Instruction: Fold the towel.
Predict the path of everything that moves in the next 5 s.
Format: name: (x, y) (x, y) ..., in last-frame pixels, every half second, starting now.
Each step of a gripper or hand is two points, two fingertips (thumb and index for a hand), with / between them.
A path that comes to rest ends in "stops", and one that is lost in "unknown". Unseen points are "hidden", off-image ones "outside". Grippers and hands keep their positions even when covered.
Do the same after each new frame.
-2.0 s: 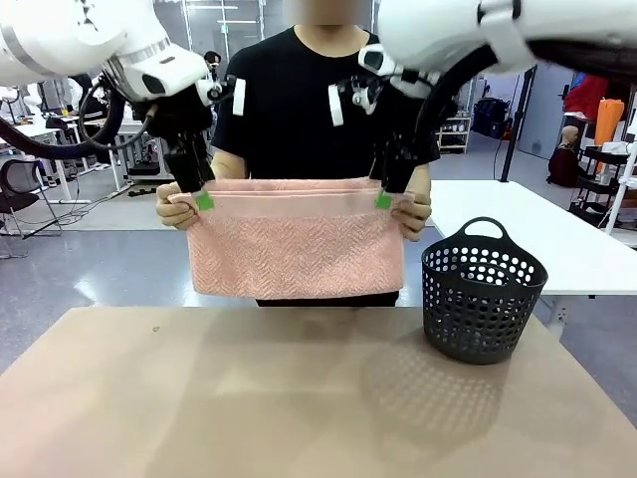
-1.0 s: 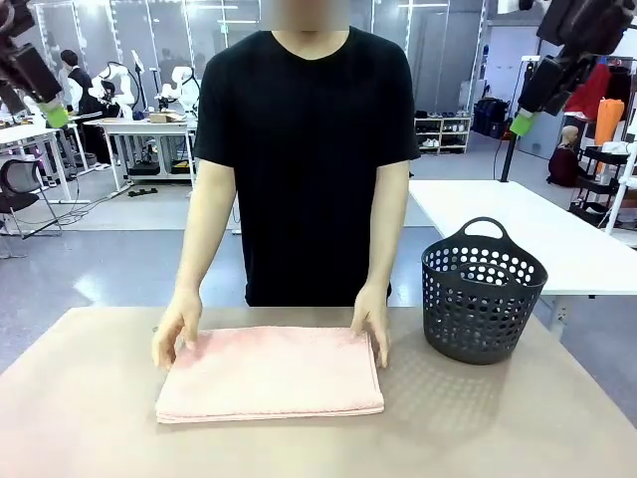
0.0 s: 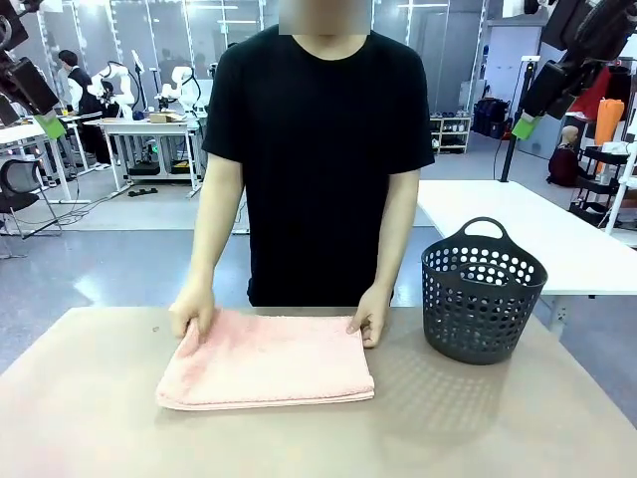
pink towel: (269, 361) (312, 357) (323, 357) (318, 361) (308, 383) (297, 410) stops
black perforated basket: (482, 296) (482, 296) (482, 296) (482, 296) (482, 296) (482, 296) (482, 296) (448, 273) (476, 211) (493, 193) (494, 193)
hand on the left: (202, 339)/(184, 337) (328, 330)/(320, 344) (367, 321)/(352, 350) (299, 302)/(291, 315) (261, 302)/(254, 311) (236, 307)/(227, 317) (250, 307)/(240, 319) (274, 308)/(264, 320) (340, 293)/(328, 302) (408, 269)/(395, 276) (413, 268)/(400, 275)
hand on the right: (349, 331)/(364, 344) (356, 327)/(366, 345) (361, 327)/(366, 344) (346, 330)/(363, 348) (353, 330)/(364, 345) (366, 330)/(367, 340) (426, 251)/(420, 267) (432, 222)/(440, 230) (450, 174)/(447, 184) (462, 169)/(462, 180) (466, 164)/(465, 178)
robot's left gripper: (56, 136)/(14, 121) (56, 136)/(14, 121) (56, 136)/(14, 121) (56, 136)/(14, 121) (56, 136)/(14, 121) (56, 136)/(14, 121) (56, 136)/(14, 121) (56, 136)/(14, 121) (56, 136)/(14, 121) (67, 185)/(24, 178) (108, 276)/(68, 279)

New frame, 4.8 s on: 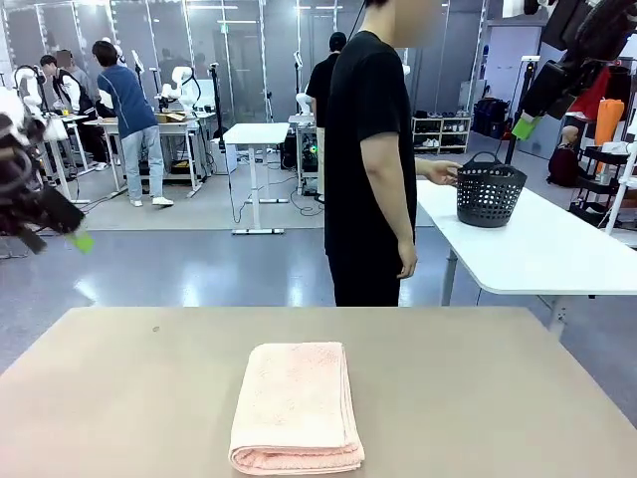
hand on the left: (413, 271)/(399, 278) (414, 264)/(401, 271) (422, 267)/(408, 275) (412, 271)/(397, 279) (420, 282)/(403, 290) (429, 283)/(414, 290) (411, 256)/(397, 264) (411, 250)/(399, 258) (423, 253)/(408, 261) (425, 261)/(409, 270) (424, 263)/(407, 272)
hand on the right: (462, 166)/(463, 177) (472, 161)/(469, 178) (423, 207)/(418, 220) outside outside outside outside outside outside outside outside
robot's left gripper: (85, 246)/(43, 245) (149, 309)/(110, 316) (193, 344)/(160, 357) (224, 360)/(196, 379) (227, 363)/(199, 383) (232, 370)/(205, 390) (248, 376)/(224, 399) (267, 384)/(247, 407) (273, 387)/(261, 404) (271, 394)/(268, 399) (272, 394)/(269, 398)

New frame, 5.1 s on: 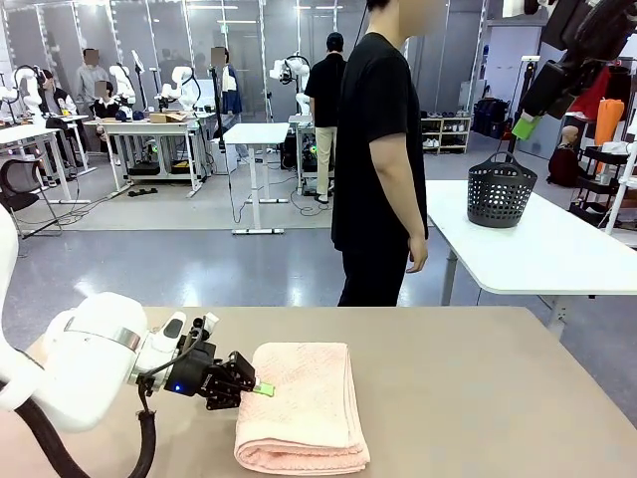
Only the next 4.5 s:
pink towel: (302, 410) (274, 384) (190, 372) (115, 375) (69, 381) (59, 387) stops
robot's left gripper: (272, 394)/(269, 398) (249, 364)/(246, 368) (178, 348)/(175, 351) (95, 350)/(92, 354) (39, 362)/(35, 365) (37, 361)/(10, 374) (25, 346)/outside stops

